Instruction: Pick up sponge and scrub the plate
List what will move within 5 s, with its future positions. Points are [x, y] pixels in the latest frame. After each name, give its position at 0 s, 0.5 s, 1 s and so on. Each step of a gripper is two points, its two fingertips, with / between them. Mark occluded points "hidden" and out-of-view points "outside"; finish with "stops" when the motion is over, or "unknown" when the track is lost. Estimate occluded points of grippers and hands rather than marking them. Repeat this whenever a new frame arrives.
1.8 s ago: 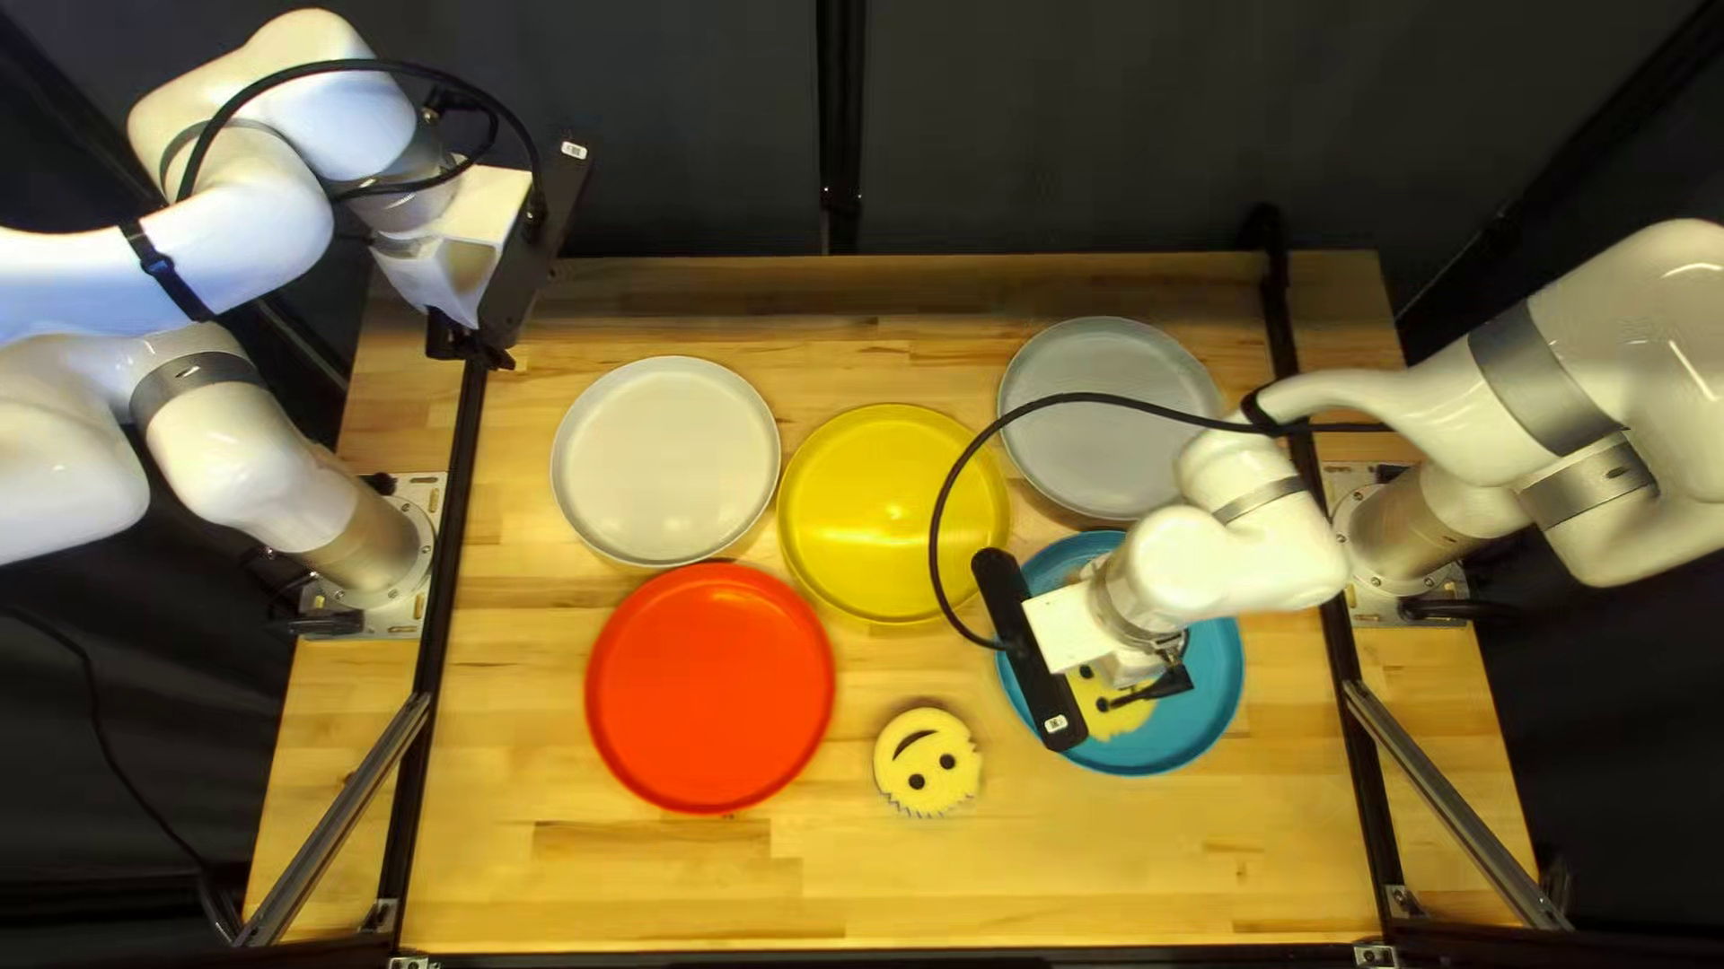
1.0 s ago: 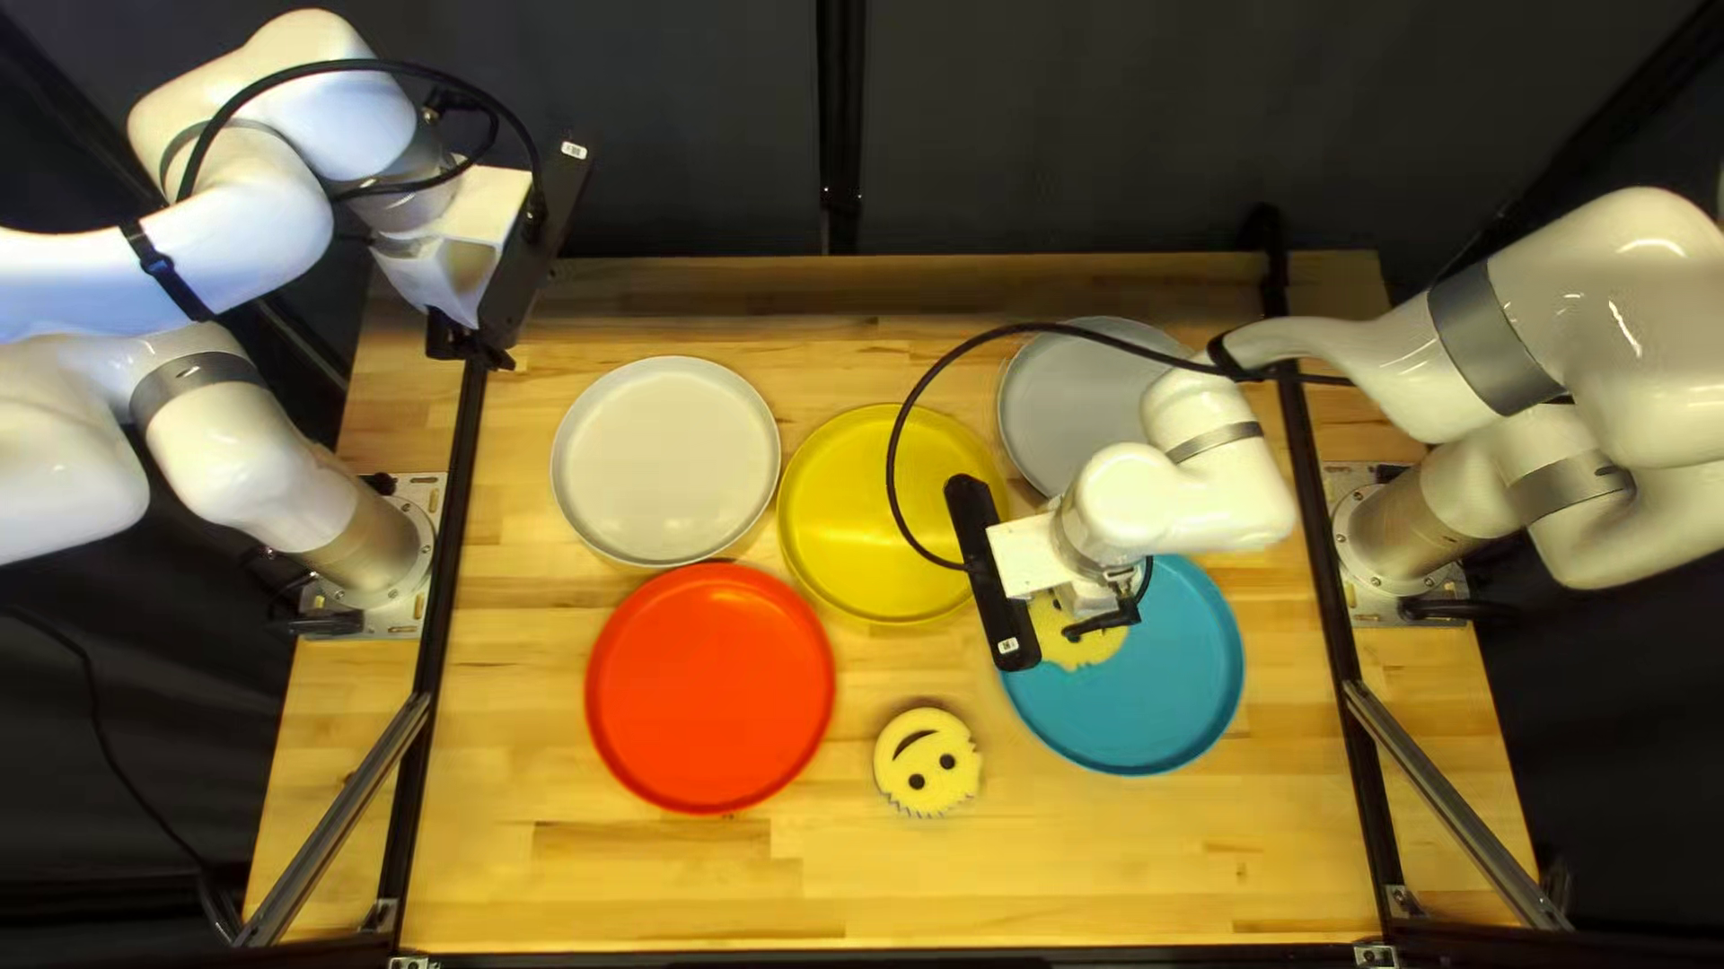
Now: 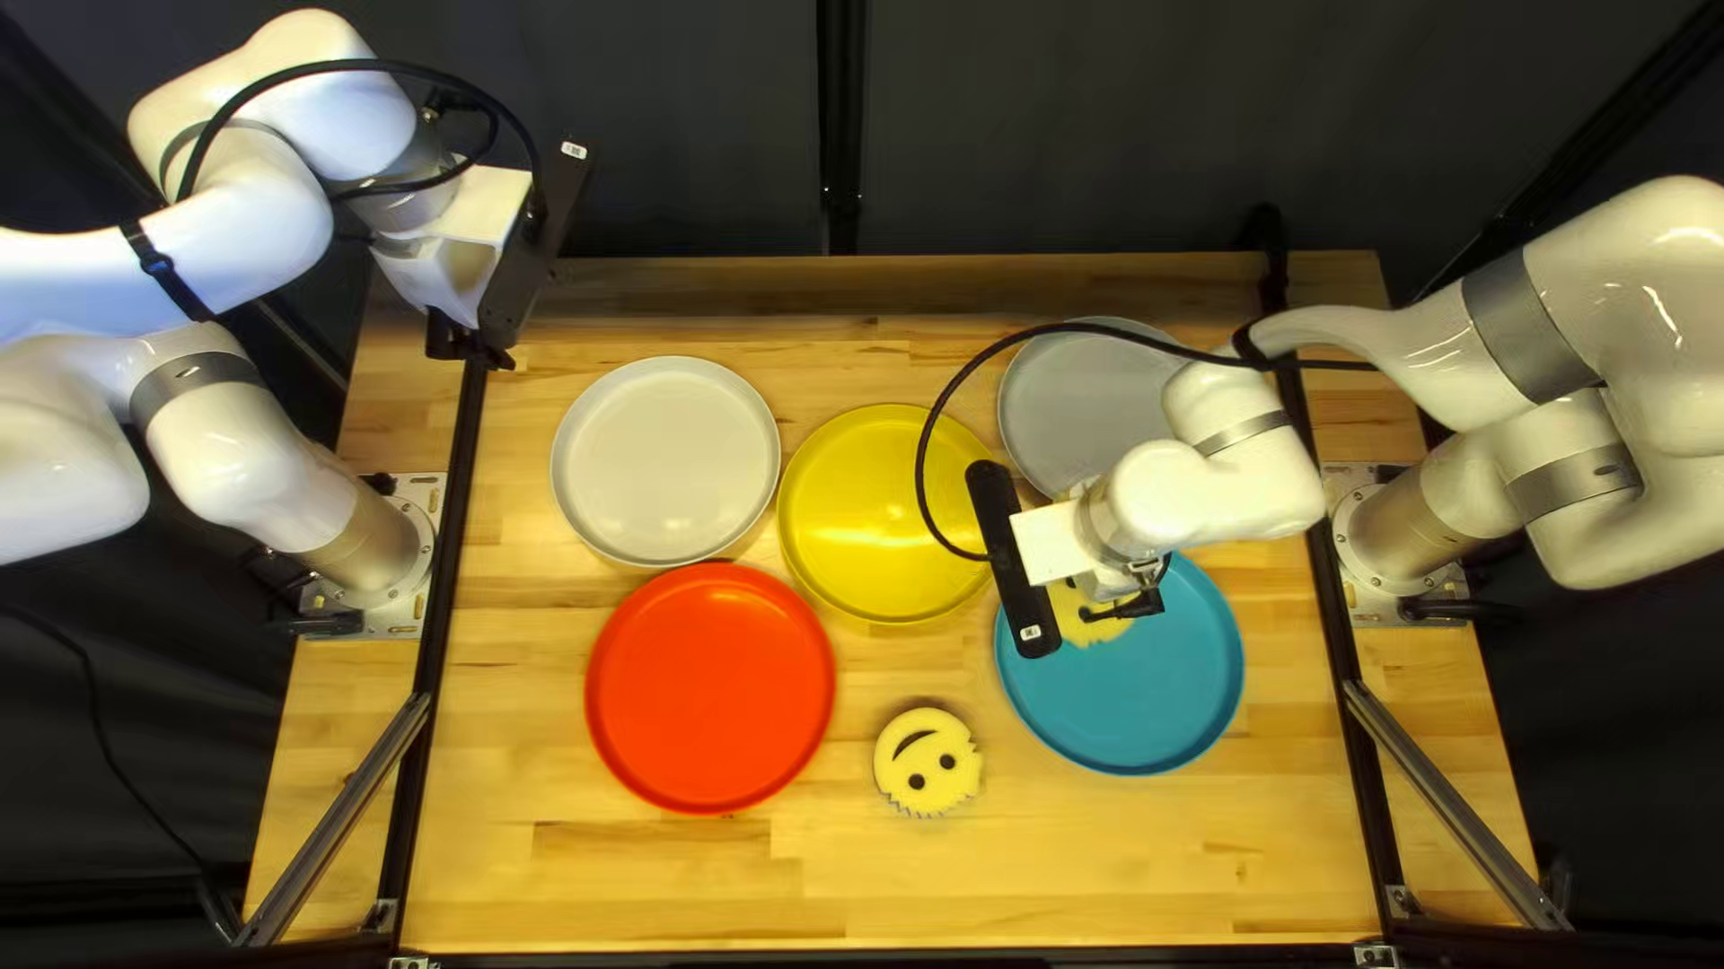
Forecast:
yellow smiley sponge: [1088, 598] [1112, 675] [1112, 644] [1118, 612] [1139, 652] [1141, 629] [1145, 622] [1153, 614] [1126, 589] [1162, 639] [1152, 620]
robot's right gripper: [1079, 557]/[1079, 557] [1099, 628]/[1099, 628] [1093, 603]/[1093, 603] [1095, 561]/[1095, 561] [1140, 645]/[1140, 645] [1117, 567]/[1117, 567] [1137, 577]/[1137, 577] [1145, 575]/[1145, 575] [1115, 549]/[1115, 549] [1160, 627]/[1160, 627] [1130, 576]/[1130, 576]

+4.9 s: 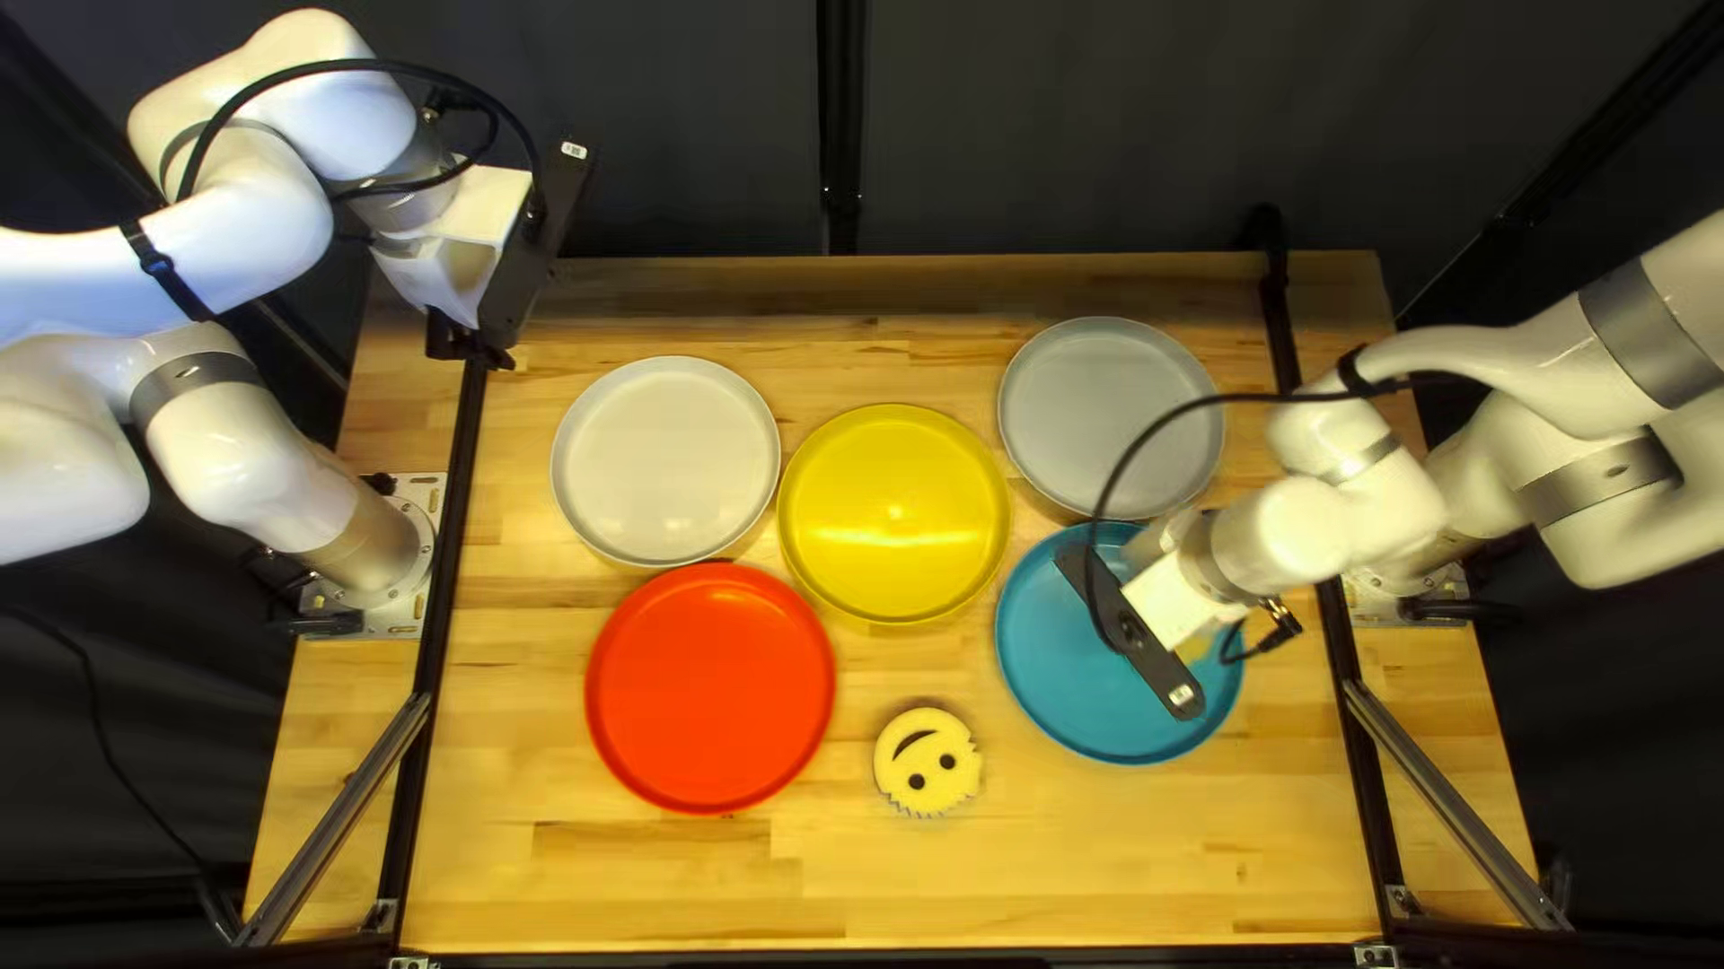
yellow smiley sponge: [1153, 619] [1145, 625] [1138, 635] [1123, 638] [1094, 600] [1105, 656] [1117, 636] [1136, 633] [1142, 647] [1123, 612] [1090, 626]
robot's right gripper: [1143, 591]/[1143, 591] [1097, 547]/[1097, 547] [1115, 621]/[1115, 621] [1103, 591]/[1103, 591] [1081, 555]/[1081, 555] [1084, 640]/[1084, 640] [1112, 574]/[1112, 574] [1116, 580]/[1116, 580] [1147, 647]/[1147, 647] [1101, 563]/[1101, 563] [1073, 592]/[1073, 592]

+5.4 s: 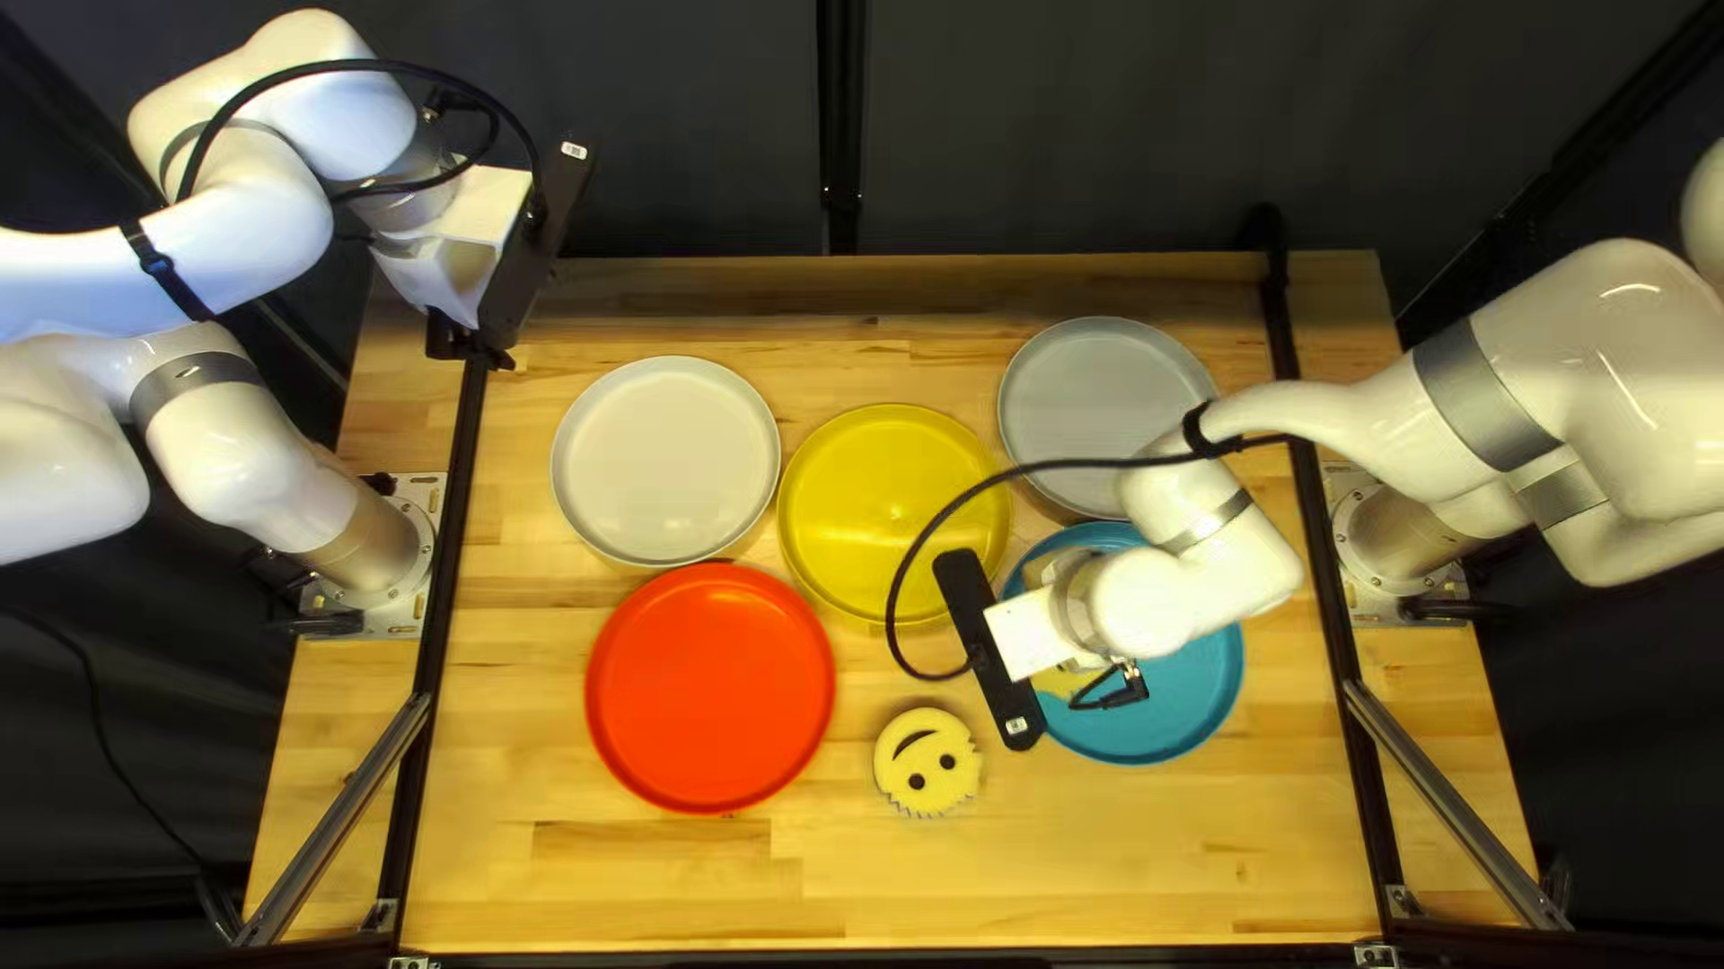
yellow smiley sponge: [1067, 651] [1079, 656] [1092, 666] [1100, 658] [1102, 602] [1123, 650] [1133, 661] [1126, 599] [1143, 635] [1134, 600] [1147, 619]
robot's right gripper: [1049, 607]/[1049, 607] [1060, 546]/[1060, 546] [1074, 626]/[1074, 626] [1078, 610]/[1078, 610] [1084, 540]/[1084, 540] [1104, 617]/[1104, 617] [1116, 610]/[1116, 610] [1101, 542]/[1101, 542] [1137, 616]/[1137, 616] [1130, 583]/[1130, 583] [1111, 557]/[1111, 557]

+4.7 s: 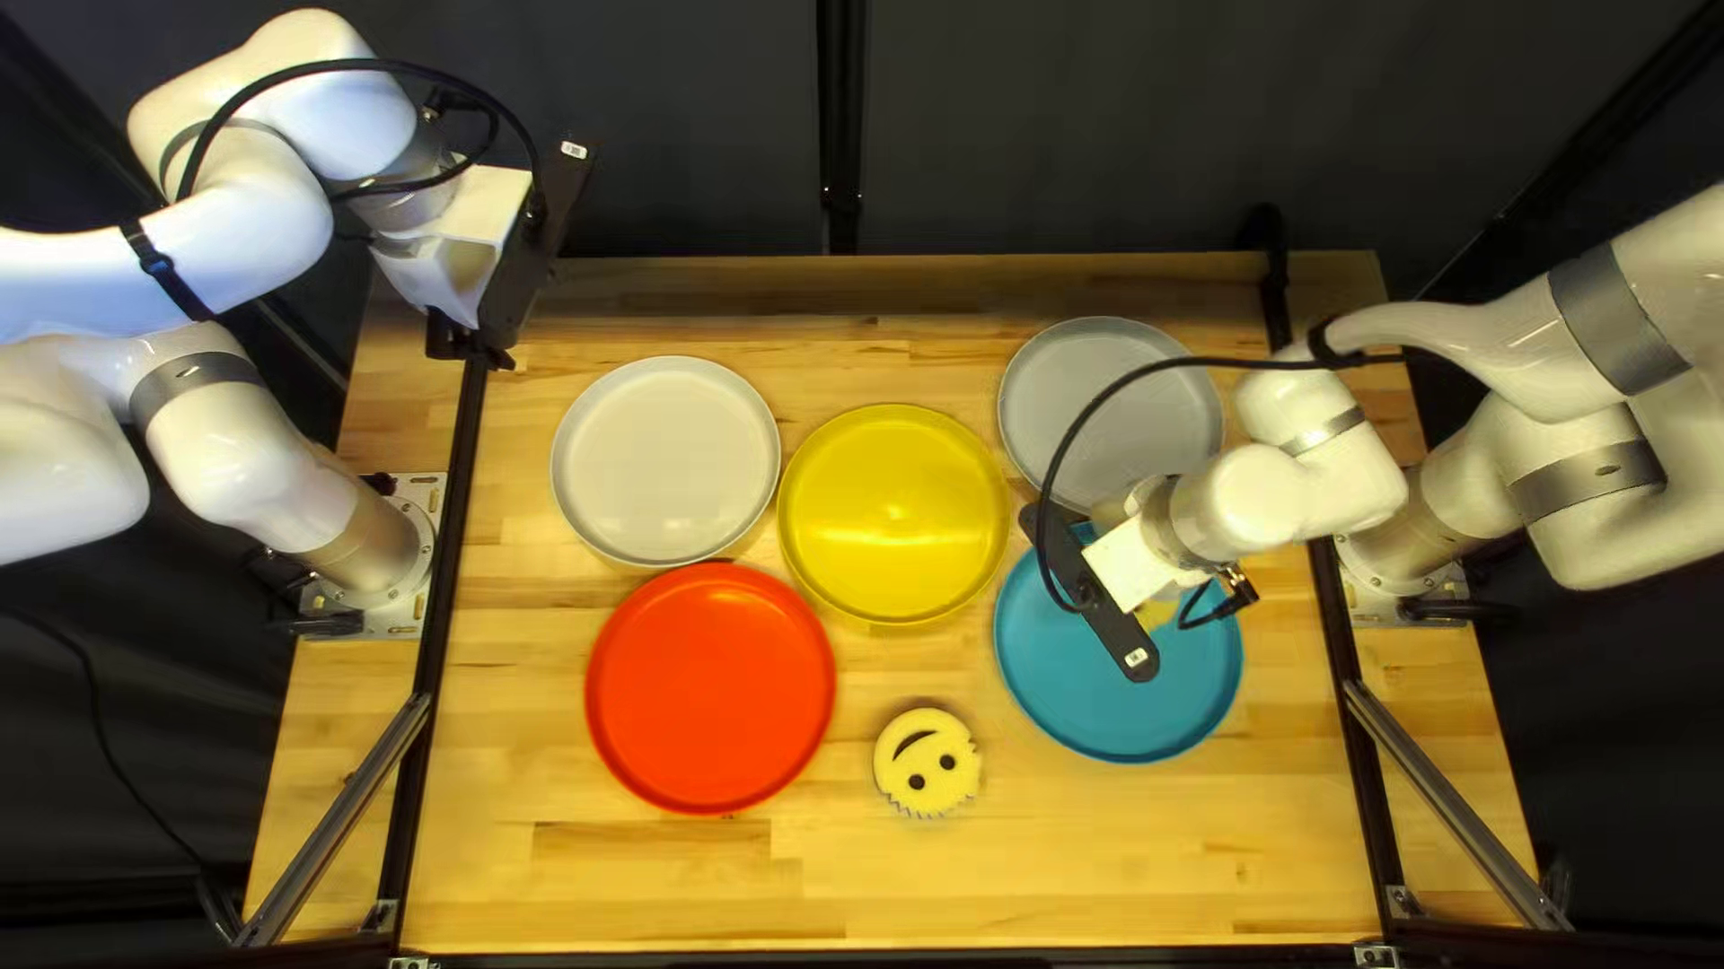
yellow smiley sponge: [1131, 587] [1157, 637] [1157, 635] [1142, 593] [1153, 629] [1137, 639] [1123, 608] [1130, 662] [1117, 592] [1118, 626] [1152, 605]
robot's right gripper: [1114, 556]/[1114, 556] [1131, 580]/[1131, 580] [1160, 617]/[1160, 617] [1117, 538]/[1117, 538] [1155, 600]/[1155, 600] [1110, 609]/[1110, 609] [1104, 544]/[1104, 544] [1109, 620]/[1109, 620] [1106, 558]/[1106, 558] [1108, 570]/[1108, 570] [1136, 583]/[1136, 583]

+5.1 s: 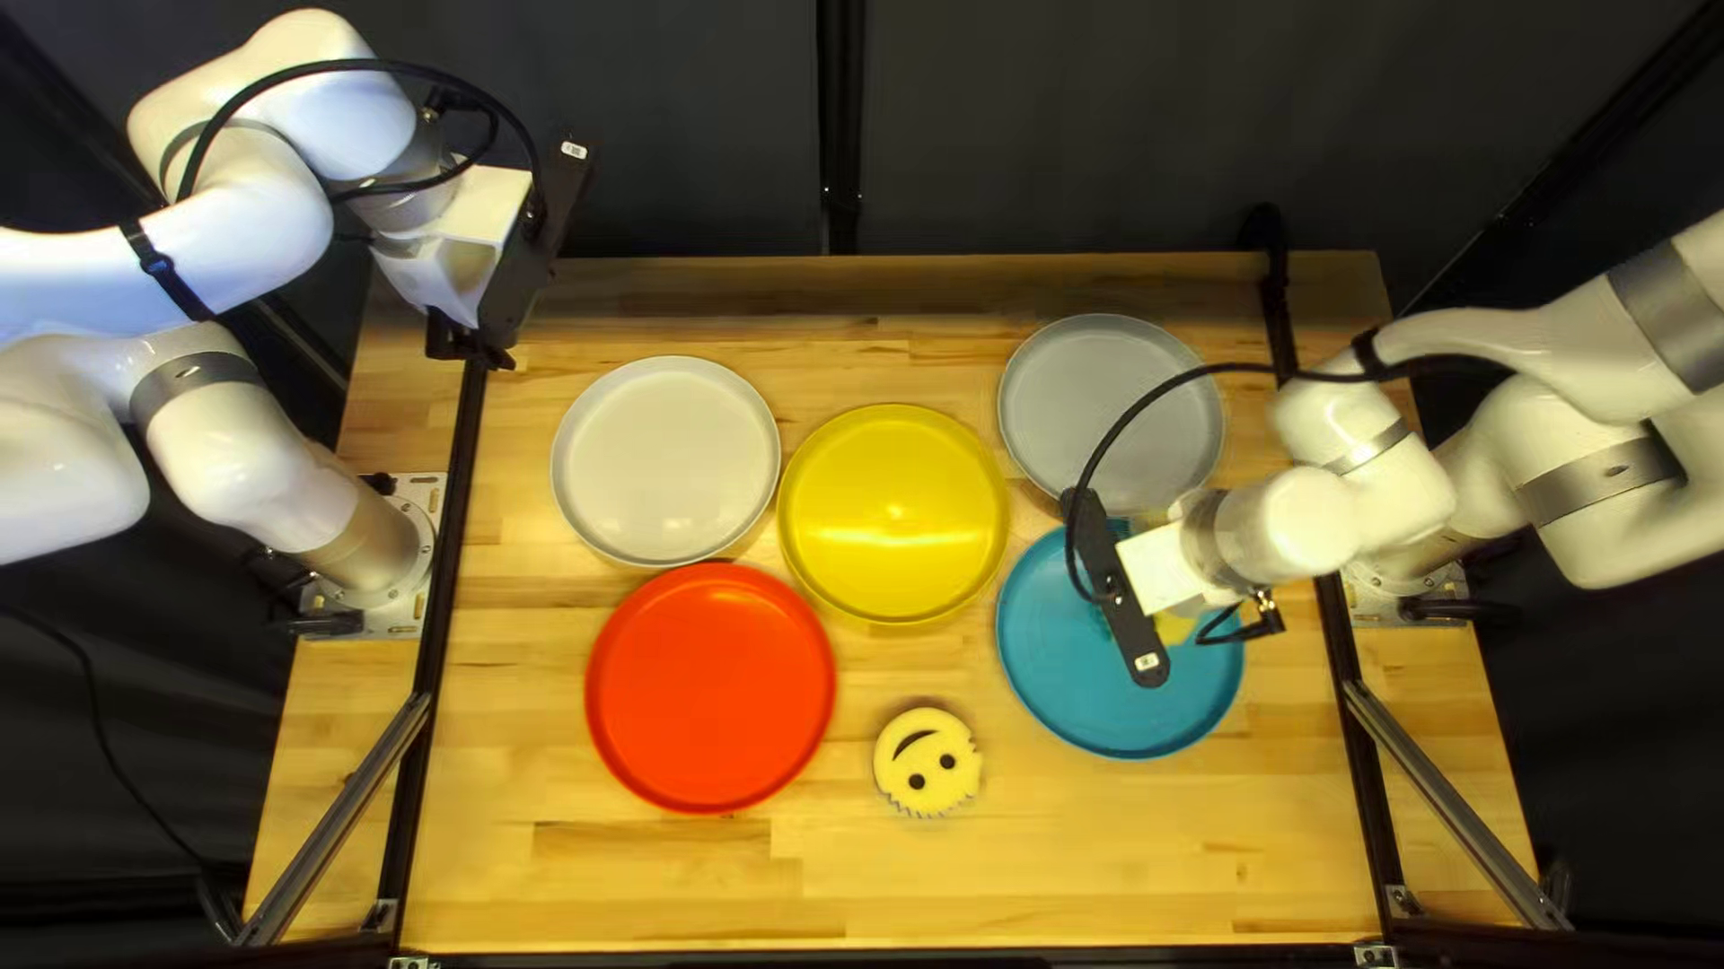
yellow smiley sponge: [1158, 600] [1156, 613] [1134, 633] [1070, 564] [1011, 510] [967, 502] [924, 495] [927, 485] [937, 506] [945, 516] [936, 505]
robot's right gripper: [1141, 563]/[1141, 563] [1147, 567]/[1147, 567] [1117, 594]/[1117, 594] [1068, 512]/[1068, 512] [1021, 467]/[1021, 467] [993, 457]/[993, 457] [926, 454]/[926, 454] [930, 442]/[930, 442] [934, 464]/[934, 464] [933, 476]/[933, 476] [908, 439]/[908, 439]

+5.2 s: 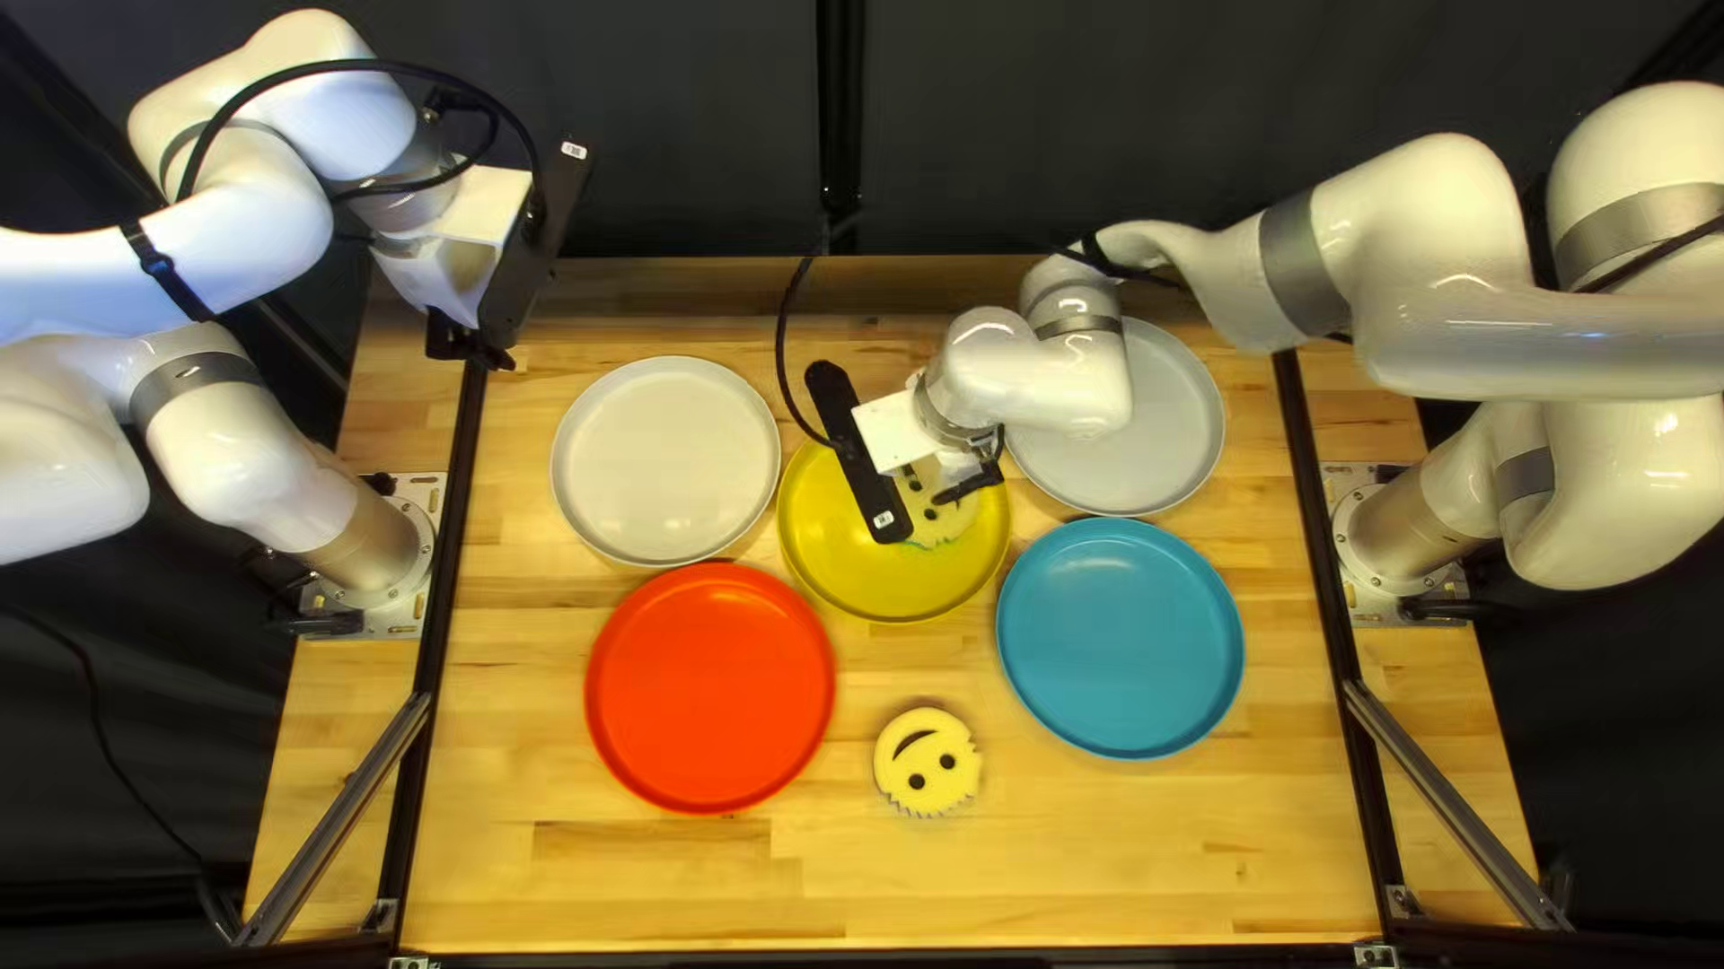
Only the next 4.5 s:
yellow smiley sponge: [932, 501] [938, 495] [905, 496] [882, 488] [868, 494] [847, 498] [861, 508] [874, 501] [878, 485] [883, 511]
robot's right gripper: [919, 459]/[919, 459] [927, 455]/[927, 455] [897, 437]/[897, 437] [866, 479]/[866, 479] [869, 441]/[869, 441] [840, 466]/[840, 466] [860, 445]/[860, 445] [867, 495]/[867, 495] [875, 417]/[875, 417] [877, 485]/[877, 485]

